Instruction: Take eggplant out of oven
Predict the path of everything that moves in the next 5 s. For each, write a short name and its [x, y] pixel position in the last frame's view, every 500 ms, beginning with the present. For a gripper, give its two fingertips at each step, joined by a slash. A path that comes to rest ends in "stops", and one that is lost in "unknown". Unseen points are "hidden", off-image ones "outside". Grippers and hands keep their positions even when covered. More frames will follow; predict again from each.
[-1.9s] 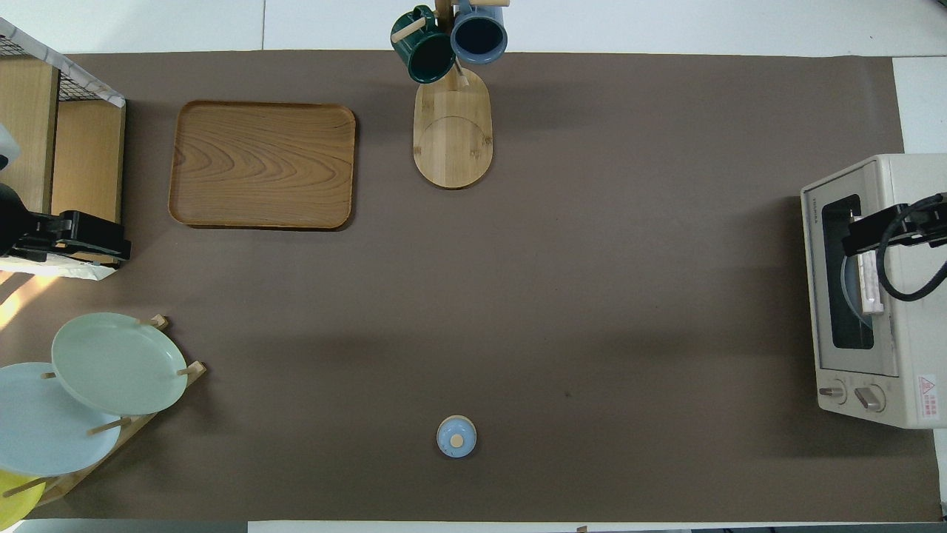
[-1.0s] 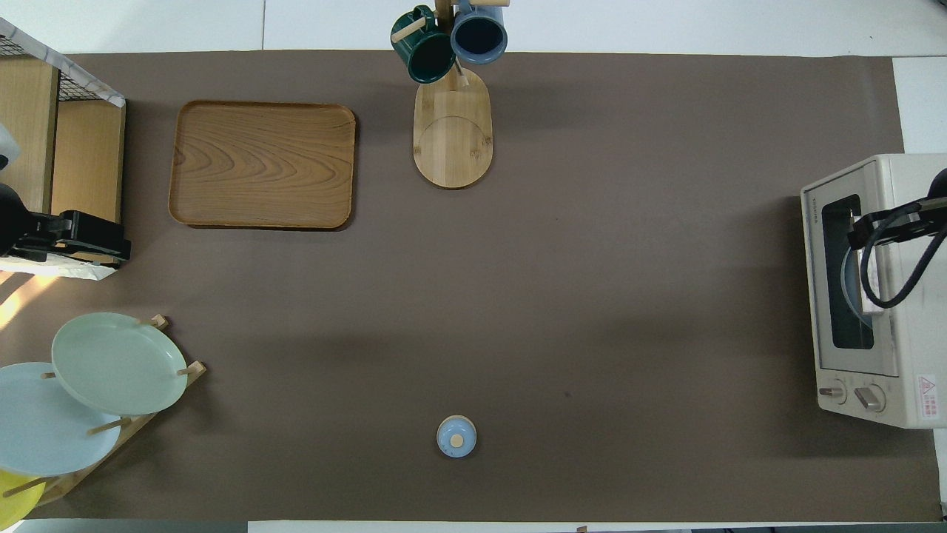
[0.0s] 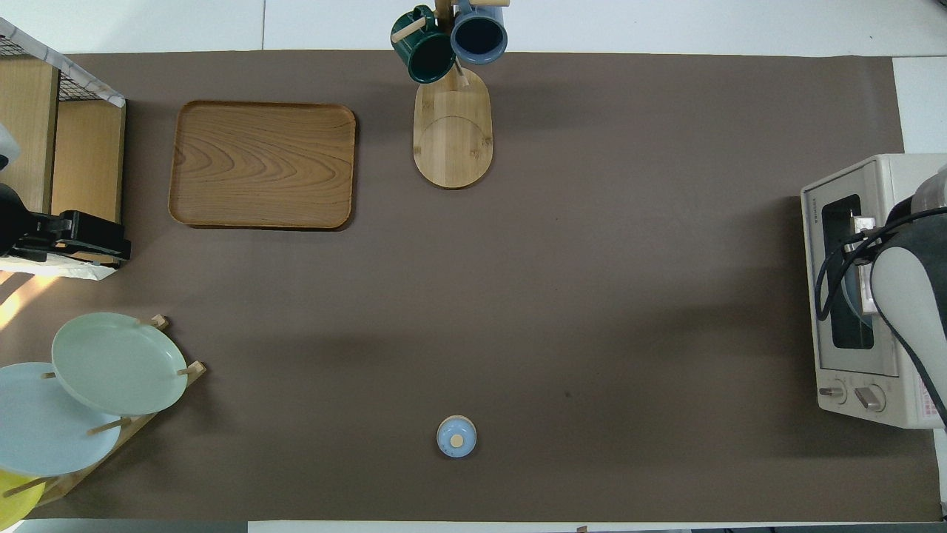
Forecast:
toaster oven door: [852, 271] [846, 271] [828, 272] [793, 275] [776, 278] [768, 278] stops
light blue plate: [879, 277] [879, 277] hidden hidden hidden hidden hidden hidden [834, 275] [835, 275] [806, 269]
robot's right gripper: [862, 256]/[862, 256] [869, 263]/[868, 263] [837, 263]/[836, 263] [748, 258]/[747, 258] [720, 260]/[720, 260] [711, 267]/[711, 267] [728, 259]/[705, 262] [816, 282]/[779, 285] [812, 285]/[779, 289] [797, 286]/[773, 289] [769, 290]/[766, 291]

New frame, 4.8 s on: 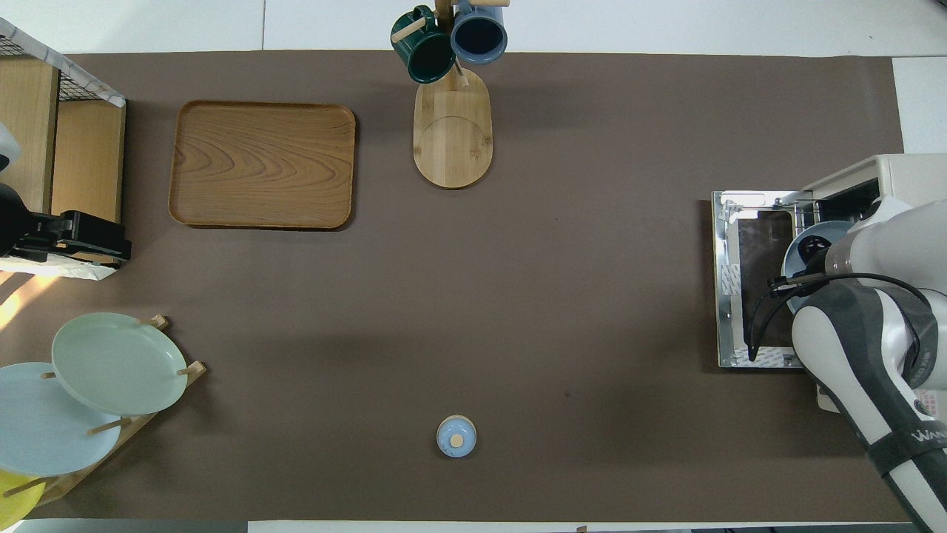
toaster oven door: [768, 278] [768, 278] [768, 278] [768, 278] [768, 278] [768, 278] [768, 278] [768, 278] [772, 277] [828, 273] [852, 271]
light blue plate: [836, 275] [761, 260] [561, 278] [476, 286] stops
purple eggplant: [829, 272] hidden [503, 283] [492, 281] [482, 280] stops
robot's left gripper: [120, 249]/[41, 251] [120, 248]/[41, 251] [116, 242]/[37, 246] [114, 231]/[34, 234] [115, 224]/[35, 227] [162, 216]/[84, 222] [371, 231]/[306, 236] [499, 259]/[445, 260] [505, 271]/[454, 270] [499, 275]/[458, 275] [494, 276]/[464, 276]
robot's right gripper: [786, 289]/[783, 290] [681, 279]/[679, 279] [476, 297]/[474, 297] [420, 289]/[419, 289] [445, 280]/[425, 283] [648, 255]/[640, 256] [691, 283]/[687, 284] [713, 280]/[710, 281] [732, 277]/[729, 279] [844, 265]/[839, 268] [869, 280]/[857, 284]

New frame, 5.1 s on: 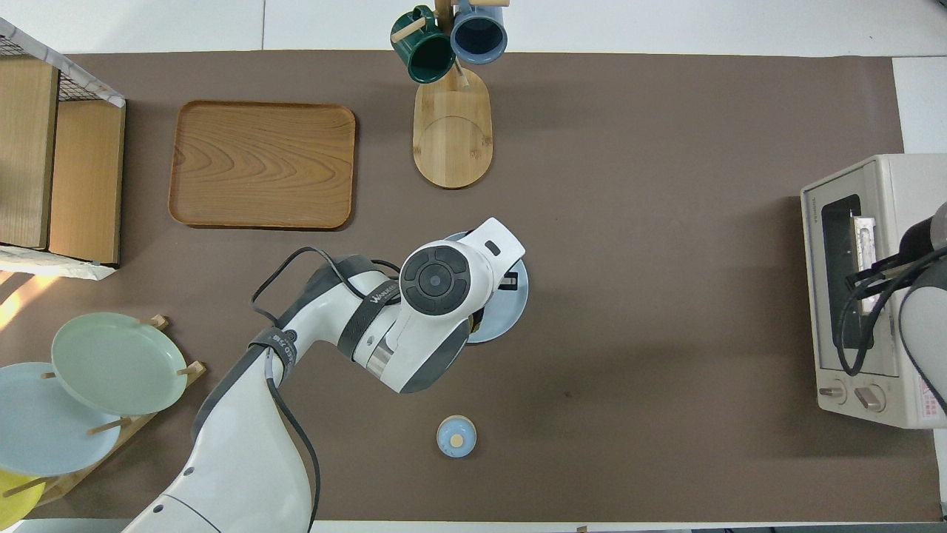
purple eggplant: [481, 280] [457, 270] [360, 216] [255, 184] [251, 167] stops
robot's left gripper: [488, 276]/[470, 276] [466, 262]/[449, 263] [356, 197]/[338, 201] [261, 176]/[243, 177] [263, 150]/[247, 151] [262, 152]/[239, 153] [251, 143]/[197, 145] [147, 155]/[76, 161] [112, 236]/[30, 247] [137, 245]/[58, 254] [136, 239]/[57, 249]
robot's right gripper: [877, 279]/[855, 287] [909, 255]/[879, 260] [931, 244]/[851, 257] outside/[864, 256] stops

